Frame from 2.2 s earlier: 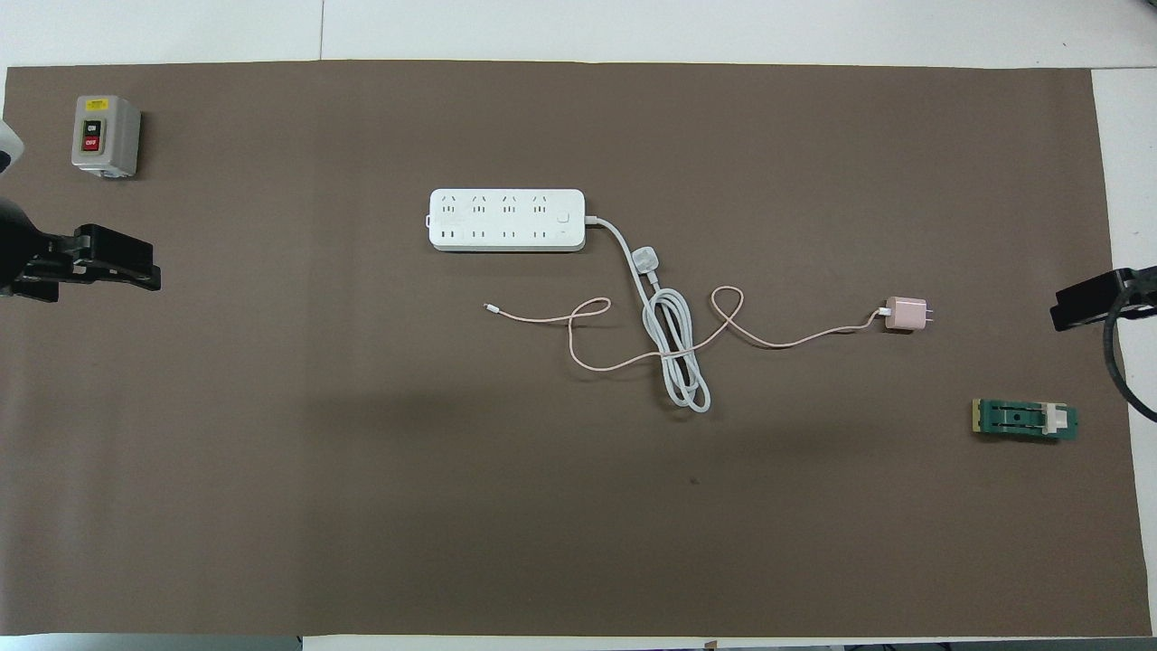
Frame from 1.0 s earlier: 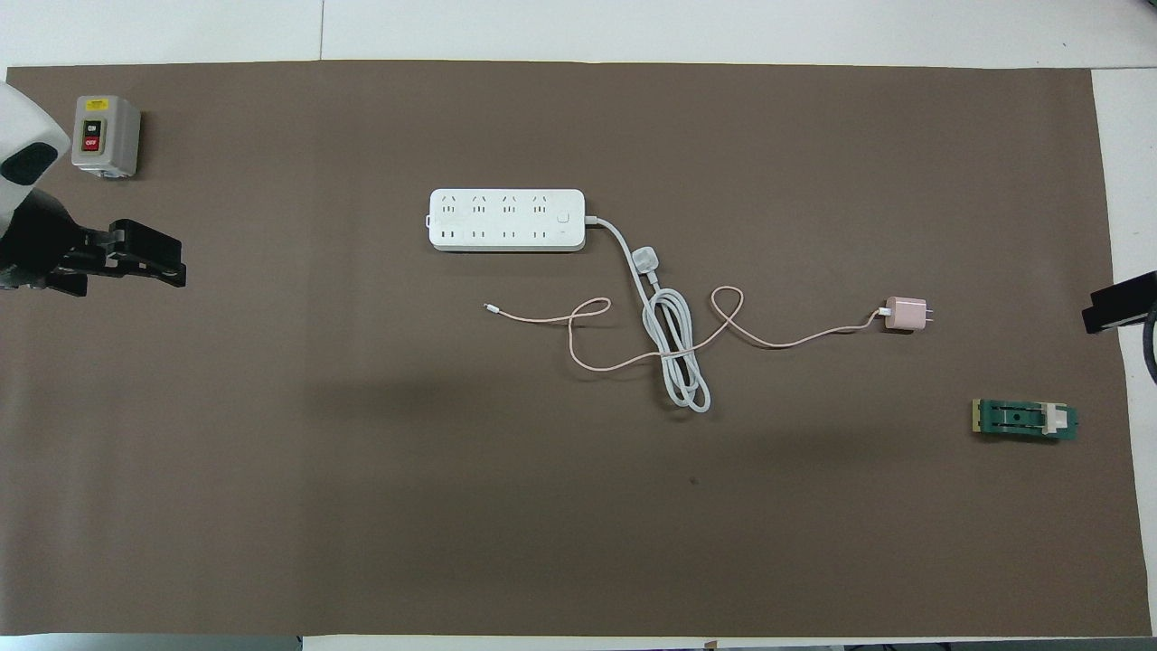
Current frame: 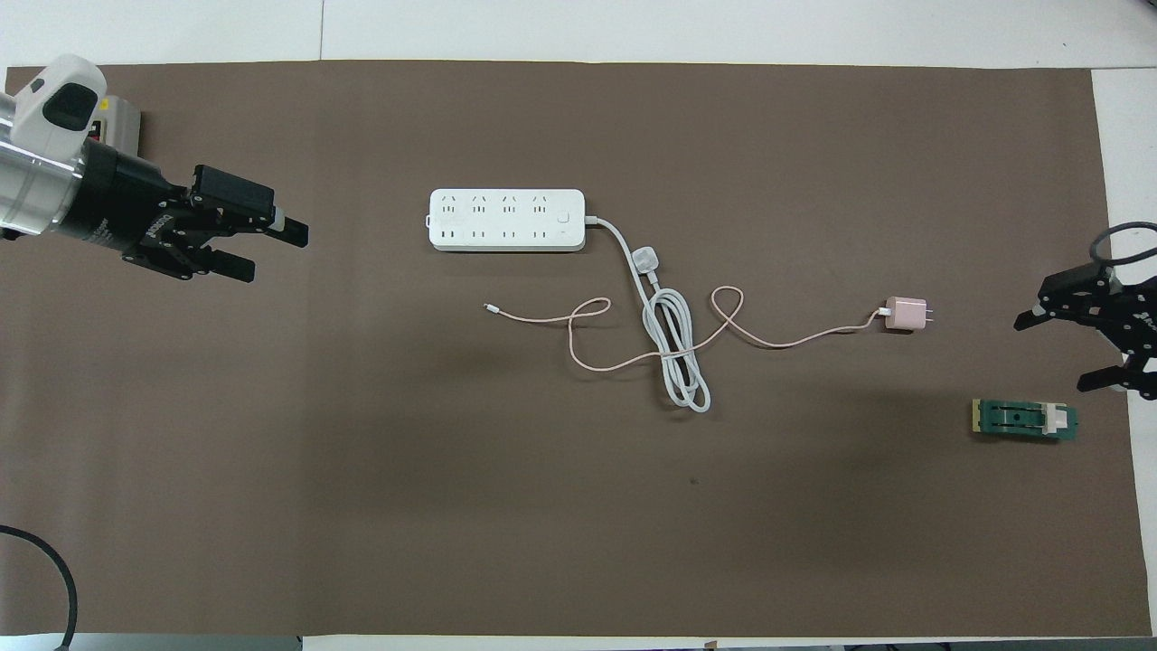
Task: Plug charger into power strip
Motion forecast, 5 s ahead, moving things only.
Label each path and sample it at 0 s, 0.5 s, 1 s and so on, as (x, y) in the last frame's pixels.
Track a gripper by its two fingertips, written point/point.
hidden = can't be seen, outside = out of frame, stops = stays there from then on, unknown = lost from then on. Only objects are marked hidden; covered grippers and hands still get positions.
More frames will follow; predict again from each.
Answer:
pink charger with cable: (906, 315) (906, 315) (906, 315) (906, 315) (906, 315) (905, 315) (903, 313) (887, 305) (812, 282) (689, 266) (582, 256)
robot's left gripper: (303, 234)/(255, 269) (320, 188)/(315, 243) (339, 182)/(352, 217) (352, 193)/(367, 225) (358, 181)/(381, 219) (360, 158)/(391, 199) (384, 156)/(408, 195) (419, 195)/(439, 229) (438, 216)/(452, 248) stops
robot's right gripper: (1080, 380)/(1019, 323) (973, 354)/(951, 285) (942, 352)/(931, 286) (927, 343)/(917, 279) (922, 339)/(914, 277) (914, 340)/(907, 286) (907, 331)/(902, 299) (901, 320)/(893, 286) (811, 301)/(800, 264) (694, 288)/(686, 249) (589, 279)/(584, 238)

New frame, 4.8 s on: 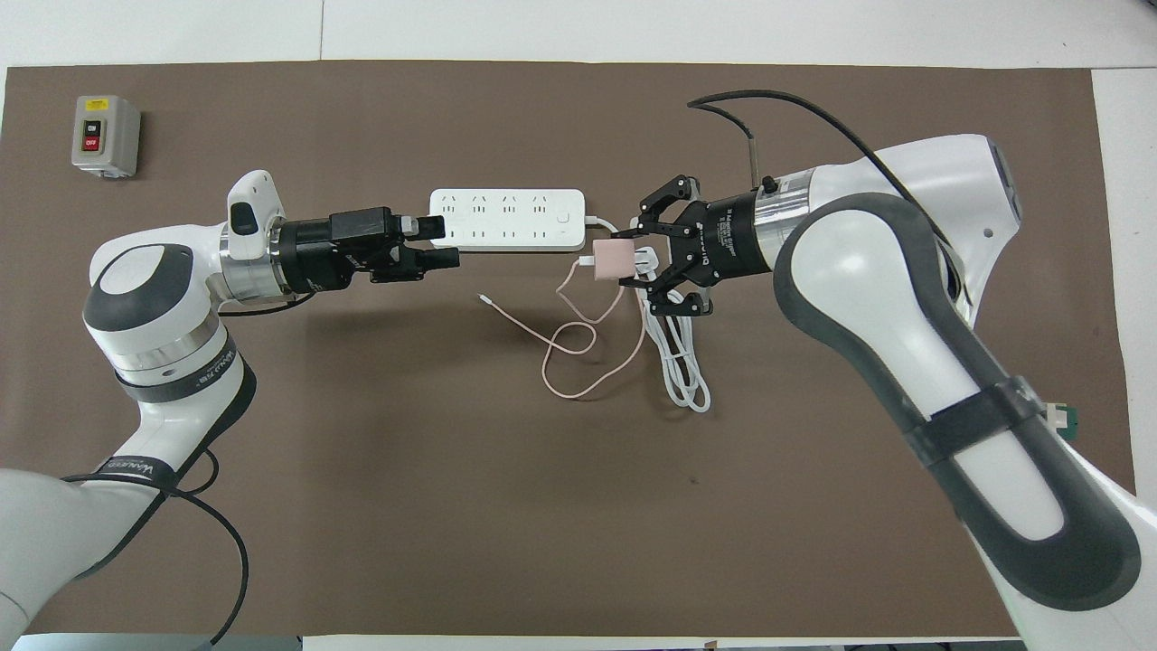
pink charger with cable: (615, 259) (539, 254) (475, 251) (466, 239) (463, 235) (463, 234) (460, 230) (445, 223) (320, 204) (240, 201) (184, 201)
robot's left gripper: (441, 224)/(455, 253) (439, 224)/(454, 252) (440, 226)/(455, 252) (443, 232)/(457, 252) (447, 236)/(460, 252) (451, 229)/(462, 242) (459, 230)/(463, 235) (450, 223)/(454, 229) (318, 202)/(317, 211) (248, 199)/(232, 209) (192, 198)/(167, 205)
robot's right gripper: (621, 282)/(616, 241) (540, 283)/(536, 241) (486, 275)/(482, 233) (473, 259)/(468, 218) (473, 258)/(468, 217) (473, 258)/(468, 217) (471, 256)/(467, 214) (484, 268)/(479, 190) (570, 235)/(567, 152) (661, 251)/(648, 166) (779, 271)/(742, 189)

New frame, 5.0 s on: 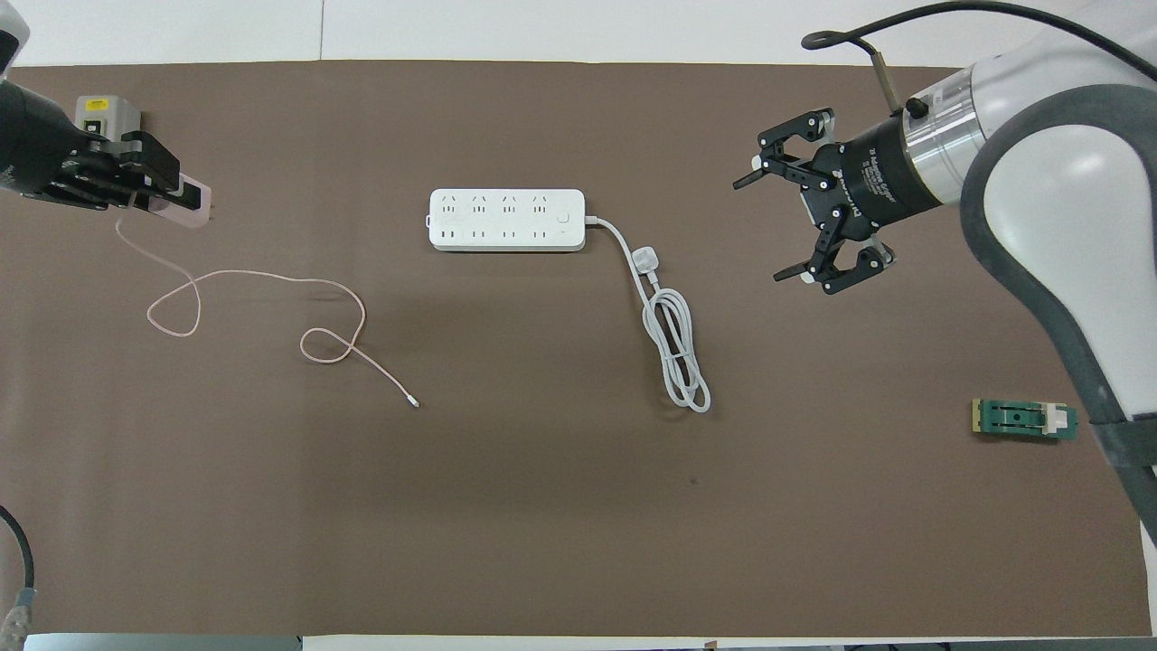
pink charger with cable: (184, 201) (184, 201) (240, 187) (338, 190) (413, 200) (438, 212) (442, 223) stops
robot's left gripper: (192, 198)/(167, 205) (209, 188)/(184, 205) (227, 166)/(210, 191) (360, 178)/(355, 204) (413, 188)/(411, 211) (440, 199)/(439, 221) (444, 213)/(443, 235) (445, 216)/(444, 238) (450, 217)/(449, 239) stops
robot's right gripper: (779, 271)/(742, 189) (920, 286)/(847, 239) (1054, 281)/(959, 283) (1129, 341)/(1024, 349) (1147, 314)/(1043, 321) (1154, 336)/(1050, 343) outside/(1062, 337) stops

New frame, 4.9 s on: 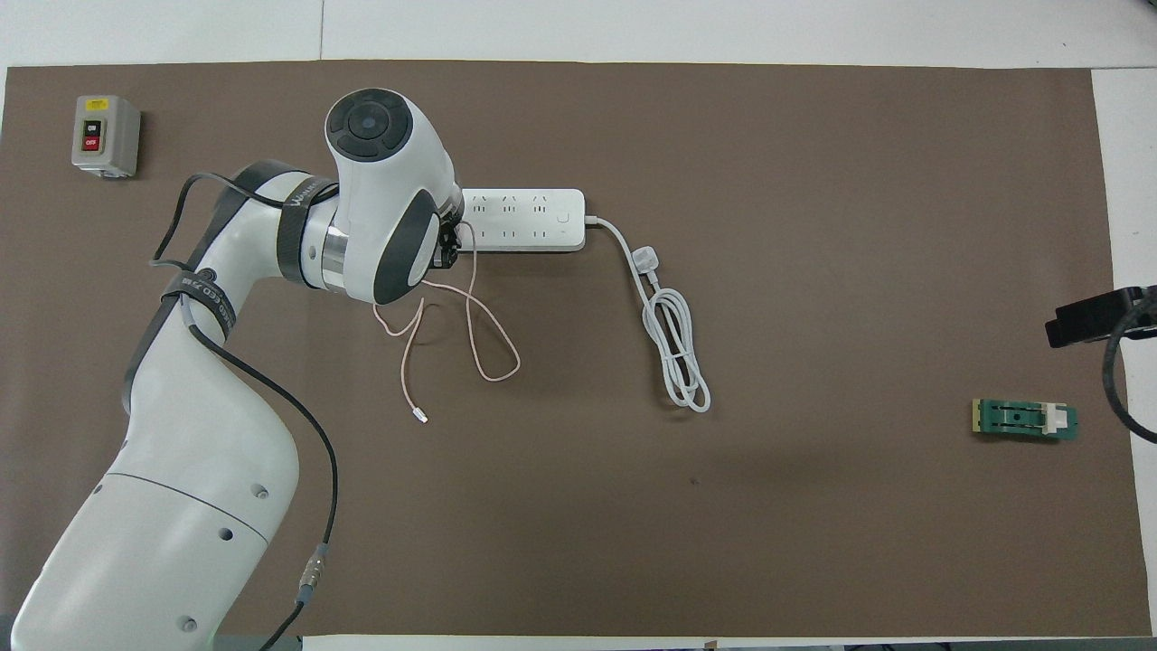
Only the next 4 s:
robot's left gripper: (454, 221)/(454, 242) (430, 191)/(431, 239) (427, 183)/(428, 244) (336, 142)/(322, 210) (181, 137)/(129, 198) (63, 192)/outside (72, 220)/outside (121, 259)/(25, 290) (123, 270)/(24, 285)

